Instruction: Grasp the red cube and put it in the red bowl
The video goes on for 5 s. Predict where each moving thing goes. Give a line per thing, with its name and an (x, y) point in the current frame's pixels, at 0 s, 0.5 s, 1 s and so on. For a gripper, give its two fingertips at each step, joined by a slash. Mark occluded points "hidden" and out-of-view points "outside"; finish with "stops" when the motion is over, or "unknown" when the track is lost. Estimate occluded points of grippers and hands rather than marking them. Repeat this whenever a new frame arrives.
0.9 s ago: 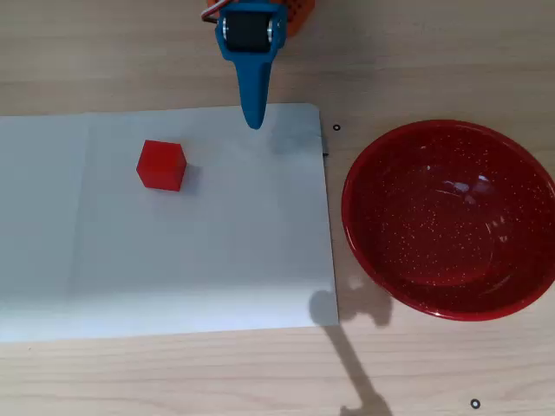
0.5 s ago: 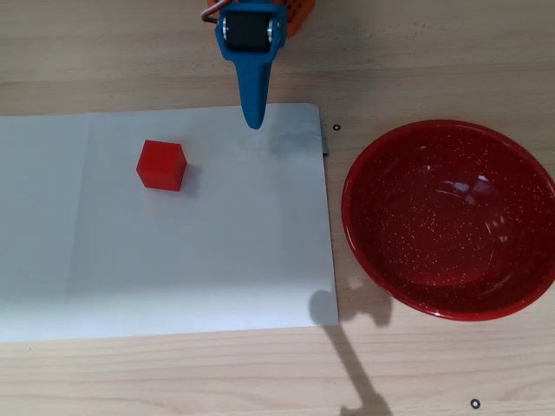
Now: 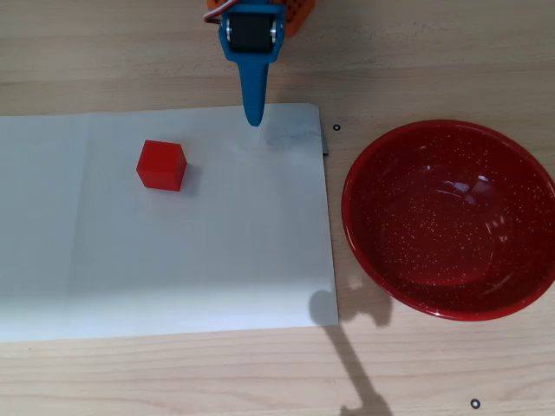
red cube: (161, 165) (161, 165) (161, 165) (161, 165) (161, 165) (161, 165) (161, 165) (161, 165) (161, 165) (163, 156) (162, 137)
blue gripper: (255, 125)/(255, 117) (237, 68)/(238, 63) (191, 50)/(197, 35) (146, 106)/(169, 45) (135, 151)/(163, 76) (133, 189)/(160, 111) (136, 215)/(162, 139) (136, 219)/(163, 142) (141, 216)/(163, 145) (155, 190)/(164, 143) (156, 166)/(163, 126)

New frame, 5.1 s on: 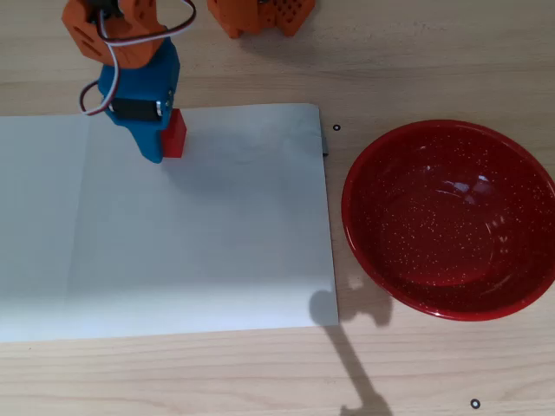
red cube: (162, 133) (250, 126) (337, 119) (425, 112) (436, 171) (448, 231) (453, 255) stops
blue gripper: (156, 161)/(163, 122) (251, 156)/(245, 118) (345, 151)/(328, 114) (440, 146)/(410, 109) (389, 99)/(369, 68) (339, 52)/(329, 27) (293, 43)/(289, 28) (273, 101)/(272, 92) (271, 132)/(270, 123) stops

